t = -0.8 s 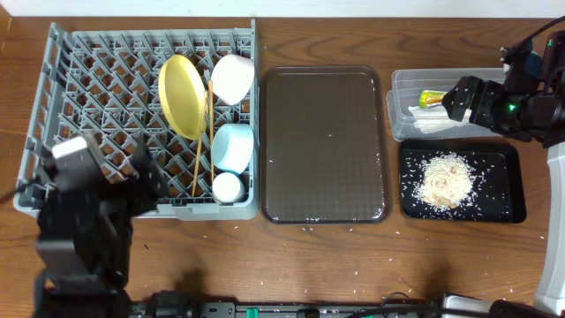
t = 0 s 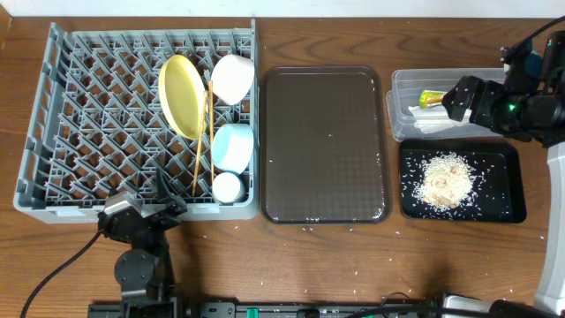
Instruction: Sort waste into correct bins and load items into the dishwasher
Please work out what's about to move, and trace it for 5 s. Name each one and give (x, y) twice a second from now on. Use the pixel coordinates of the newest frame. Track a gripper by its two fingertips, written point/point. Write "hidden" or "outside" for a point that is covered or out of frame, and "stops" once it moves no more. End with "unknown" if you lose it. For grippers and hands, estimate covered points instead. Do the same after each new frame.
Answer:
robot's left gripper: (118, 186)/(161, 170) (124, 191)/(169, 179) stops
robot's right gripper: (445, 100)/(491, 115) (445, 100)/(491, 115) (445, 100)/(491, 115) (445, 100)/(491, 115) (413, 70)/(463, 65) (387, 160)/(438, 140) (384, 193)/(430, 176) stops

